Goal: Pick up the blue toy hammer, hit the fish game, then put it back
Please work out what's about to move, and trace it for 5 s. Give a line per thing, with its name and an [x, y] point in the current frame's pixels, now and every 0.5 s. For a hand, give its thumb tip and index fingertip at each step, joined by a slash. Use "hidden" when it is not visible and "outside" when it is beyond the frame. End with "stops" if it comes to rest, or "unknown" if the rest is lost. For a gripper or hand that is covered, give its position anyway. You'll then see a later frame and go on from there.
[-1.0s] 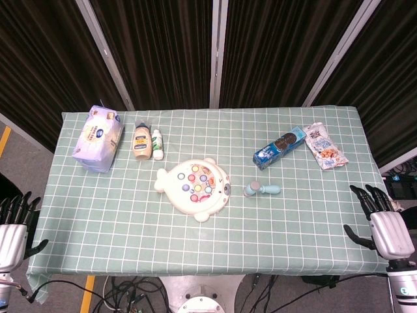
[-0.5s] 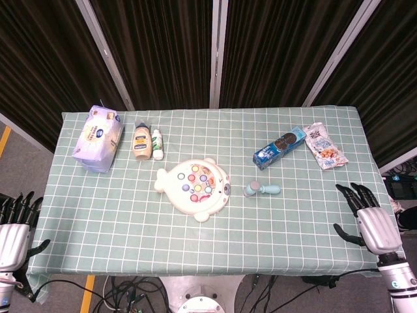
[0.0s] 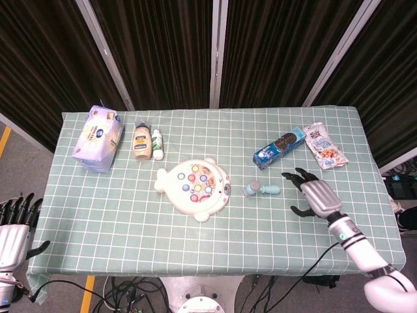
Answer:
blue toy hammer: [261, 189] [261, 189] [261, 189] [261, 188] [260, 188] [258, 187] [256, 183] [233, 180] [219, 184] [213, 181] [218, 173]
right robot hand: [291, 207]/[282, 174] [266, 197]/[258, 174] [258, 194]/[252, 179] [260, 192]/[255, 178] [259, 191]/[255, 178] [256, 190]/[253, 177] [254, 187]/[250, 174] [232, 183]/[225, 170] [217, 186]/[209, 174] [211, 184]/[203, 171] [216, 176]/[208, 164]

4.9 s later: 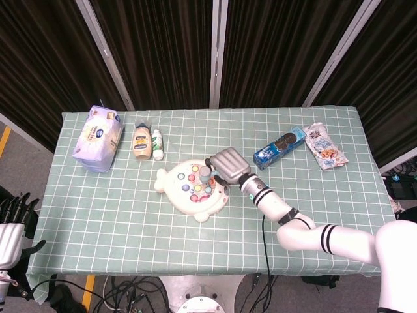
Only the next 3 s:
blue toy hammer: [216, 174] [224, 171] [239, 172] [256, 178] [258, 183] stops
right robot hand: [214, 177]/[207, 164] [222, 173]/[215, 161] [237, 175]/[231, 162] [253, 182]/[250, 170] [255, 187]/[251, 174] [256, 190]/[250, 173] [270, 186]/[263, 165]

